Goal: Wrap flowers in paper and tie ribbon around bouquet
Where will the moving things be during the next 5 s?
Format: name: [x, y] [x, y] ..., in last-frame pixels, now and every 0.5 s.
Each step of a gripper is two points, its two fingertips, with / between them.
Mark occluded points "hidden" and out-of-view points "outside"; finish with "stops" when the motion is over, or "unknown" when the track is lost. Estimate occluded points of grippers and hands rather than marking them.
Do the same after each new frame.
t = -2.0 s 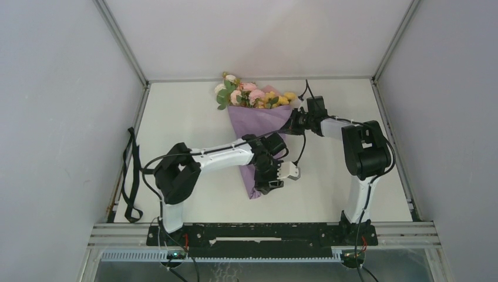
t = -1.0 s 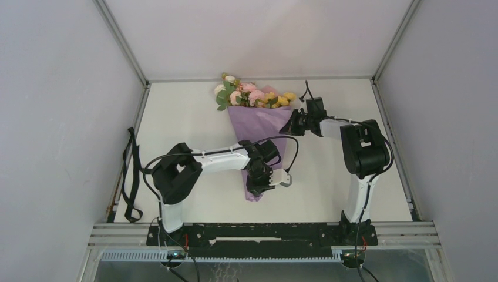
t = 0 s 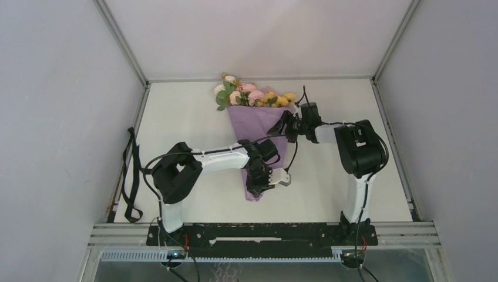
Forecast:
black ribbon: [132, 178] [132, 178] [134, 179] [135, 181] [150, 183] [165, 185] [180, 187] [190, 184] [201, 182] [205, 181] [205, 181]
robot's left gripper: [257, 194]/[257, 197] [250, 183]/[250, 192] [172, 147]/[183, 153] [143, 165]/[152, 177] [140, 171]/[141, 172] [201, 161]/[201, 161] [243, 220]/[243, 220] [283, 198]/[283, 198] [297, 169]/[285, 188] [261, 156]/[256, 181] [140, 159]/[152, 160]
robot's right gripper: [269, 133]/[276, 138] [271, 141]/[271, 141] [271, 141]/[271, 141] [271, 142]/[271, 142] [272, 143]/[272, 143] [274, 140]/[274, 140] [273, 124]/[273, 124] [268, 121]/[268, 121] [267, 123]/[267, 123] [265, 128]/[265, 128] [260, 132]/[260, 132]

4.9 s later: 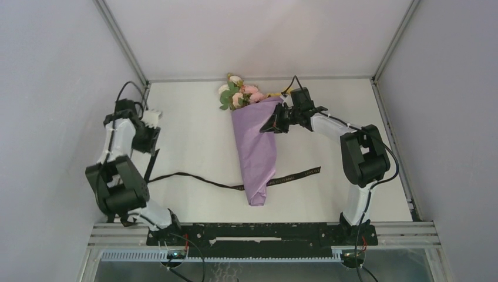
black ribbon: [205, 181] [205, 181] [204, 181] [208, 169] [224, 163] [244, 165] [245, 165] [245, 165] [247, 164] [255, 159] [250, 162]
robot's left gripper: [147, 152]/[155, 154] [143, 164]/[156, 165] [146, 173]/[146, 173] [159, 153]/[159, 153] [237, 107]/[237, 107] [260, 152]/[260, 152] stops
robot's right gripper: [261, 131]/[261, 131] [261, 134]/[261, 134] [260, 134]/[260, 134] [259, 139]/[259, 139] [261, 146]/[261, 146] [263, 147]/[267, 149] [289, 147]/[296, 144] [288, 182]/[287, 171] [285, 176]/[285, 176] [352, 126]/[352, 126] [299, 113]/[299, 113]

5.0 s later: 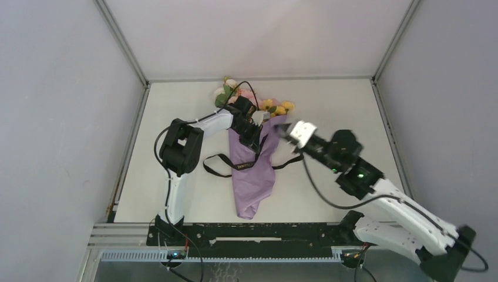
robot's left gripper: [259, 152]/[259, 152] [258, 151]/[258, 151] [243, 131]/[243, 131] [262, 157]/[262, 157] [271, 138]/[271, 138] [274, 129]/[274, 129] [252, 134]/[257, 147] [239, 137]/[238, 155] [238, 149]/[238, 149] [239, 141]/[239, 141] [244, 144]/[244, 144]
robot's right gripper: [278, 125]/[278, 125] [244, 172]/[244, 172] [248, 145]/[248, 145] [252, 123]/[258, 123] [285, 129]/[296, 126] [263, 148]/[273, 147] [268, 138]/[268, 138] [267, 139]/[267, 139] [267, 140]/[267, 140] [264, 142]/[264, 142] [256, 165]/[259, 164]

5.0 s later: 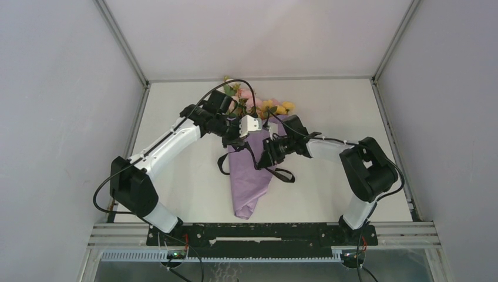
robot's left gripper: [244, 144]/[244, 144] [246, 145]/[246, 145] [248, 142]/[248, 142] [248, 142]/[248, 142] [249, 143]/[249, 143] [246, 141]/[246, 141] [231, 138]/[232, 151] [226, 135]/[225, 146] [228, 139]/[224, 152] [227, 146]/[227, 146] [215, 146]/[215, 146]
robot's right gripper: [258, 167]/[260, 165] [273, 157]/[278, 155] [261, 177]/[265, 173] [261, 169]/[269, 166] [264, 156]/[273, 154] [268, 152]/[268, 152] [269, 160]/[269, 160] [270, 162]/[270, 162] stops

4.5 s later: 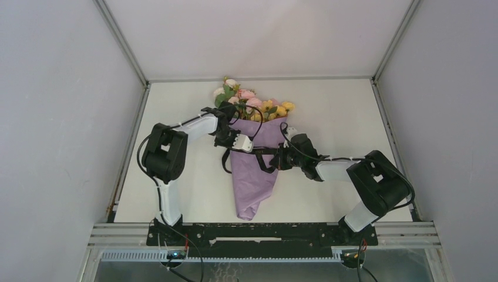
black ribbon: [252, 156] [251, 157] [248, 155] [253, 159] [254, 160] [248, 159] [240, 159] [234, 158] [235, 157] [234, 155] [239, 151]
robot's left gripper: [227, 146]/[227, 146] [214, 146]/[214, 146] [200, 140]/[200, 140] [164, 149]/[164, 149] [132, 158]/[132, 158] [174, 140]/[176, 142] [250, 132]/[249, 155] [270, 139]/[270, 140] [267, 132]/[267, 132] [268, 128]/[268, 128] [264, 120]/[264, 120]
robot's right gripper: [270, 162]/[270, 162] [273, 164]/[273, 164] [276, 167]/[276, 167] [328, 168]/[328, 168] [348, 168]/[348, 168] [300, 130]/[300, 130] [266, 122]/[266, 122] [264, 120]/[264, 120] [264, 164]/[266, 161] [256, 182]/[256, 182] [251, 179]/[255, 175]

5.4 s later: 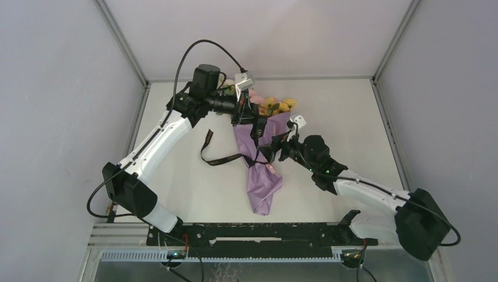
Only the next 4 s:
flower bouquet in purple paper: [257, 139] [257, 139] [256, 139] [256, 139] [253, 139] [235, 140] stops
black ribbon: [239, 151] [240, 153] [255, 160] [254, 160] [252, 160] [243, 165] [250, 165] [278, 160] [287, 158]
robot's left gripper: [264, 121]/[264, 121] [258, 117]/[260, 132] [215, 153]/[213, 171] [207, 162]/[207, 162] [193, 151]/[193, 151] [144, 167]/[144, 167] [174, 146]/[174, 146] [213, 138]/[213, 138] [210, 140]/[210, 140]
robot's right gripper: [258, 147]/[270, 139] [254, 130]/[254, 130] [256, 131]/[256, 131] [256, 132]/[256, 132] [286, 127]/[286, 127] [326, 161]/[326, 161] [330, 144]/[335, 148] [276, 149]/[285, 139] [221, 168]/[224, 154]

